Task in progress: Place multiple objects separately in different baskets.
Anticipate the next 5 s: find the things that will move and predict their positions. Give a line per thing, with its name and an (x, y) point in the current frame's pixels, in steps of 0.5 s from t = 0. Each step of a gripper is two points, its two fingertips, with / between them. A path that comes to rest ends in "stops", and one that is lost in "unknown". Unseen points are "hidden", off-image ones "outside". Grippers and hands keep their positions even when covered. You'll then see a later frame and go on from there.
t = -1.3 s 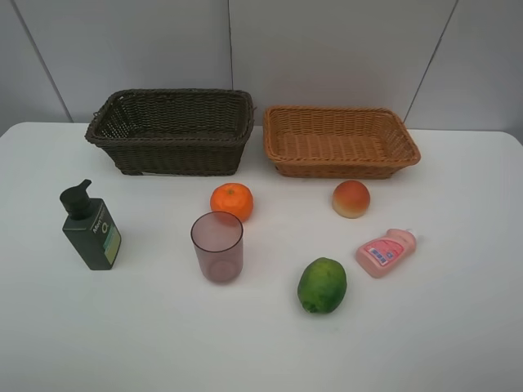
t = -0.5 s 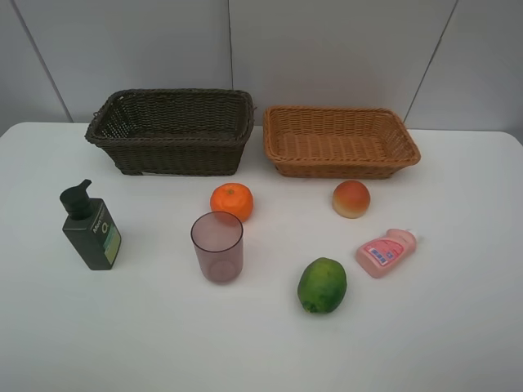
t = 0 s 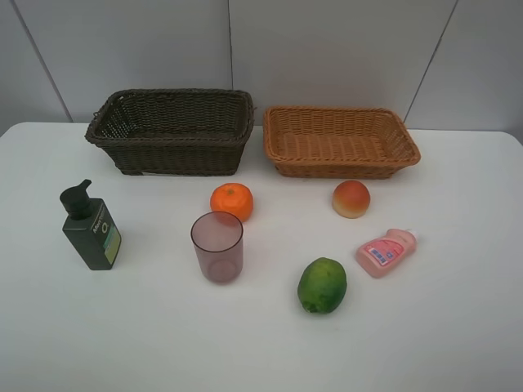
black robot gripper: outside outside outside (400, 211)/(458, 207) (341, 192)/(390, 190) (341, 195)/(385, 195) (342, 199)/(381, 199) (342, 203)/(378, 204) (341, 209)/(377, 209) (342, 212)/(374, 212) (346, 212)/(370, 212)

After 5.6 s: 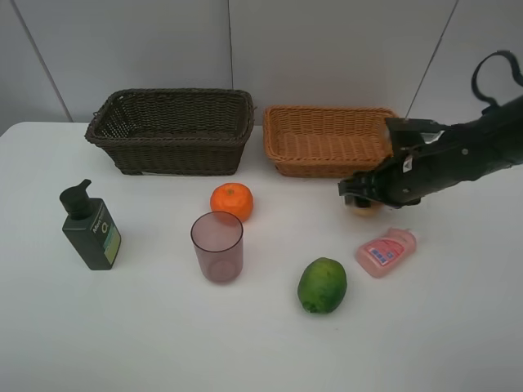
red-yellow peach: (364, 198) (419, 219) (422, 203) (391, 151) (363, 114) (343, 118) (338, 128) (337, 138) stops
black robot gripper: (358, 207)/(382, 207) (395, 231)/(440, 226) (394, 216)/(447, 213) (367, 165)/(414, 160) (344, 125)/(382, 122) (327, 127)/(360, 124) (323, 136)/(354, 133) (318, 136)/(359, 132) (313, 145)/(364, 139) (315, 184)/(379, 184) (298, 231)/(370, 238)

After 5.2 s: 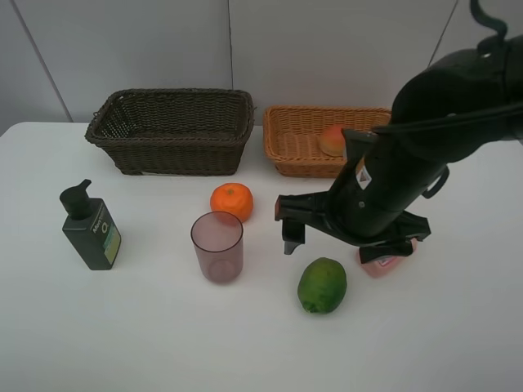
green mango: (322, 285) (322, 285) (322, 285) (322, 285) (322, 285) (321, 263) (321, 240) (333, 179) (359, 125) (377, 127) (370, 138)
black robot gripper: (288, 254)/(362, 263) (289, 262)/(363, 277) (289, 270)/(361, 286) (287, 286)/(356, 300) (296, 292)/(344, 302) (294, 272)/(343, 275) (293, 252)/(342, 248) (308, 192)/(353, 185) (337, 136)/(377, 130) (357, 135)/(393, 131) (356, 141)/(395, 141)

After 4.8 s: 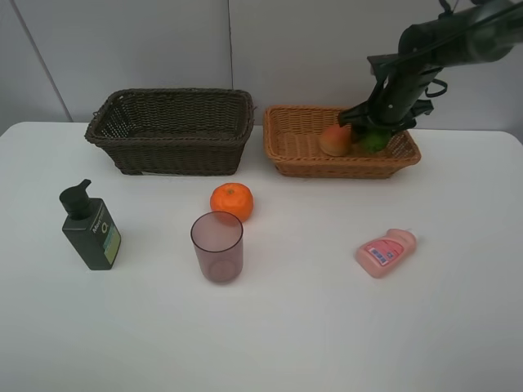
red-yellow peach: (335, 140) (329, 140) (323, 139) stops
green mango: (373, 136) (367, 139) (361, 142) stops
pink bottle with white cap: (387, 252) (387, 252) (387, 252) (387, 252) (387, 252) (387, 252) (387, 252) (387, 254) (383, 243) (363, 182) (279, 117)
black robot gripper: (355, 142)/(389, 139) (359, 140)/(405, 145) (363, 137)/(421, 151) (361, 192)/(422, 214) (357, 229)/(417, 261) (352, 244)/(407, 279) (354, 252)/(400, 282) (358, 255)/(393, 278) (355, 249)/(394, 267) (339, 205)/(382, 192) (263, 146)/(300, 130)

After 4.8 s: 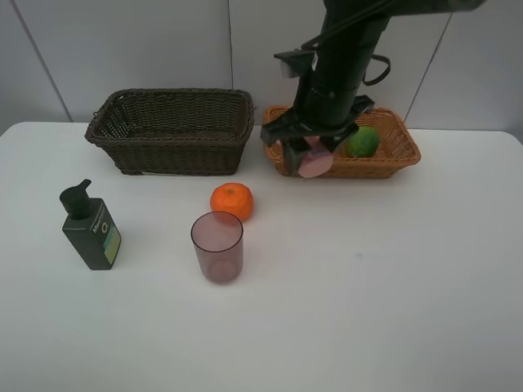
pink bottle with white cap: (311, 145) (231, 76) (205, 71) (208, 103) (210, 129) (209, 136) stops
black robot gripper: (293, 175)/(332, 154) (218, 104)/(252, 94) (194, 92)/(227, 88) (198, 112)/(231, 112) (202, 125)/(238, 127) (207, 113)/(253, 109) (248, 106)/(290, 110) (234, 139)/(283, 139) (220, 171)/(276, 167) (210, 184)/(268, 179) (201, 193)/(258, 185)

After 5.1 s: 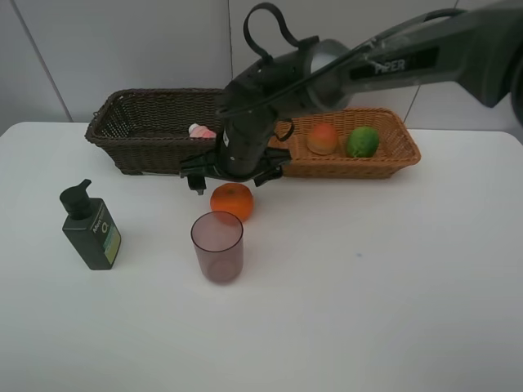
orange: (231, 203) (231, 203) (232, 203) (233, 203) (235, 195) (241, 163) (281, 129) (301, 118) (297, 125) (293, 143) (297, 143)
black robot gripper: (200, 194)/(257, 186) (201, 205)/(257, 195) (203, 213)/(257, 203) (209, 213)/(256, 203) (213, 205)/(257, 195) (216, 171)/(264, 162) (256, 133)/(304, 128) (279, 120)/(322, 117) (278, 126)/(318, 125) (274, 133)/(320, 132) (285, 130)/(335, 132)

